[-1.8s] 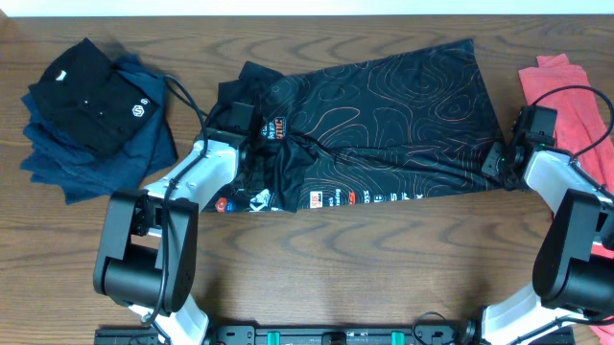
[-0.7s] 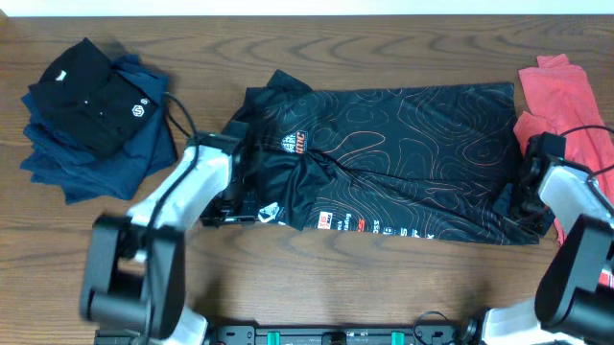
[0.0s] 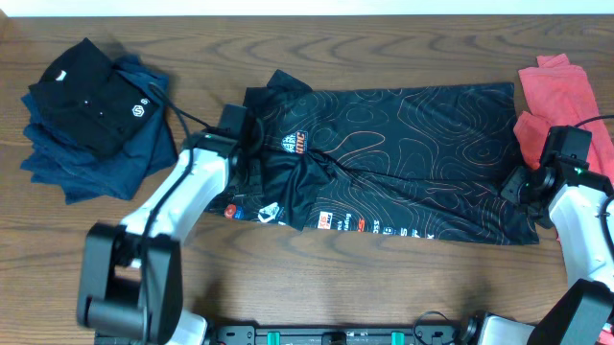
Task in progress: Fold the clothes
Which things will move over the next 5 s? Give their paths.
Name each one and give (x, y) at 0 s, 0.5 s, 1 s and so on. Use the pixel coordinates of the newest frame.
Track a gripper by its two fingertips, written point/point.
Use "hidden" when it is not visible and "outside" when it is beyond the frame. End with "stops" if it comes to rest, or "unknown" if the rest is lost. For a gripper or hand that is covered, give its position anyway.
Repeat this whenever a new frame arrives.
black patterned jersey: (381, 163) (381, 163) (374, 166) (370, 169) stops
robot's left gripper: (232, 191)/(257, 189) (233, 202)/(257, 200) (227, 221)/(251, 216) (219, 223)/(246, 217) (211, 91)/(244, 86) (234, 92)/(261, 87) (250, 98)/(276, 94) (270, 98)/(275, 98) (270, 97)/(271, 97) (266, 78)/(267, 78) (266, 86)/(266, 86)
robot's right gripper: (509, 192)/(536, 210) (509, 192)/(536, 210) (509, 192)/(536, 210) (506, 189)/(536, 208) (504, 187)/(534, 207) (503, 187)/(534, 207) (504, 187)/(534, 206) (504, 187)/(534, 207) (501, 183)/(531, 202) (496, 109)/(529, 122) (474, 79)/(502, 85)

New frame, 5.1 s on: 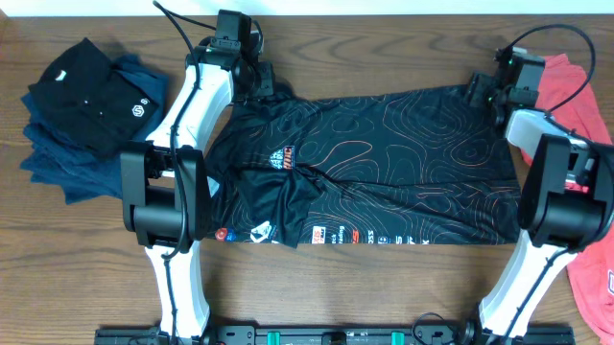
black patterned jersey: (368, 170) (368, 170) (367, 173) (364, 183) (361, 196) (361, 200) stops
robot's left gripper: (266, 86)/(266, 86) (265, 89)/(266, 89) (263, 92)/(264, 92) (245, 114)/(246, 114) (221, 156)/(222, 156) (214, 169)/(215, 168) (210, 178)/(211, 178) (226, 184)/(227, 184) (227, 178)/(228, 178) (230, 160)/(232, 160) (261, 152)/(262, 152)
robot's right gripper: (472, 81)/(499, 87) (479, 86)/(488, 88) (487, 91)/(487, 91) (515, 113)/(515, 113) (517, 157)/(517, 157) (517, 168)/(517, 168) (521, 174)/(521, 174) (521, 175)/(521, 175) (521, 177)/(525, 178) (521, 178)/(526, 179) (518, 182)/(528, 185)

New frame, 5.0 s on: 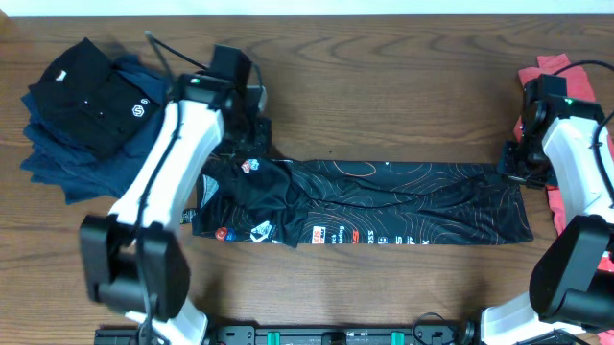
robot's left gripper: (261, 152)/(262, 152) (270, 167)/(271, 167) (310, 190)/(311, 190) (313, 195)/(334, 205) (271, 169)/(291, 171) (262, 186)/(274, 186) (249, 183)/(283, 182) (240, 166)/(285, 164) stops
robot's right gripper: (518, 182)/(528, 185) (521, 184)/(531, 186) (521, 183)/(531, 186) (520, 185)/(531, 188) (521, 187)/(533, 190) (521, 187)/(533, 190) (523, 189)/(541, 194) (512, 196)/(533, 202) (500, 194)/(525, 202) (491, 190)/(524, 201) (490, 174)/(526, 186)

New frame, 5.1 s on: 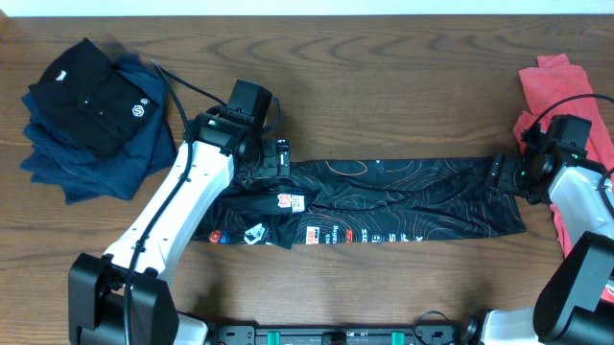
black patterned jersey: (355, 201) (357, 201) (359, 201) (359, 201) (357, 201) (345, 201) (338, 201) stops
robot's right gripper: (490, 174)/(526, 185) (483, 182)/(517, 192) (499, 186)/(499, 186) (526, 180)/(526, 180) (475, 177)/(475, 177) (425, 172)/(425, 172) (403, 169)/(404, 169) (399, 172)/(401, 172) (373, 179)/(390, 178) (400, 182)/(418, 181) (406, 197)/(422, 197)

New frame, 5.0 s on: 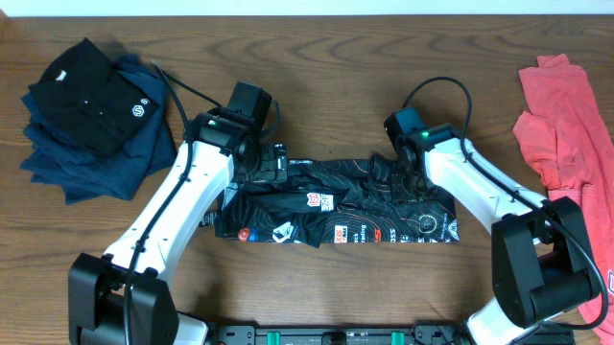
robot's left gripper: (235, 172)/(280, 171) (235, 173)/(280, 171) (234, 173)/(280, 171) (234, 173)/(280, 172) (234, 173)/(280, 172) (234, 173)/(280, 171) (234, 174)/(280, 172) (217, 173)/(263, 168) (215, 193)/(256, 187) (221, 201)/(261, 195) (251, 200)/(252, 200)
robot's right gripper: (406, 197)/(422, 197) (414, 196)/(414, 196) (364, 214)/(371, 211) (373, 194)/(376, 192) (383, 170)/(383, 170) (369, 196)/(369, 196) (372, 208)/(372, 208) (363, 181)/(380, 174) (367, 176)/(386, 168) (369, 175)/(388, 168) (387, 174)/(402, 170)

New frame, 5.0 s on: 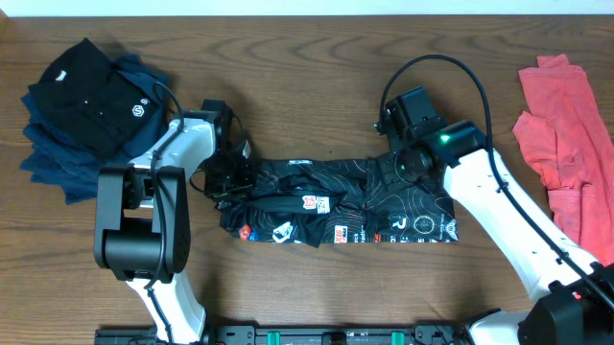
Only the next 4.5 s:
black patterned jersey: (341, 201) (302, 198) (304, 198) (318, 200) (323, 200) (329, 201) (333, 201) stops
robot's left gripper: (251, 200)/(252, 200) (204, 182)/(205, 182) (235, 176)/(235, 176) (307, 185)/(308, 185) (320, 182)/(321, 182) (325, 177)/(327, 177) (337, 179)/(338, 179) (352, 184)/(355, 185) (360, 184)/(364, 185) (360, 179)/(369, 182)
robot's right gripper: (387, 174)/(402, 170) (425, 167)/(439, 166) (452, 169)/(465, 170) (455, 171)/(466, 171) (456, 172)/(458, 173) (408, 189)/(408, 189) (392, 198)/(392, 198) stops

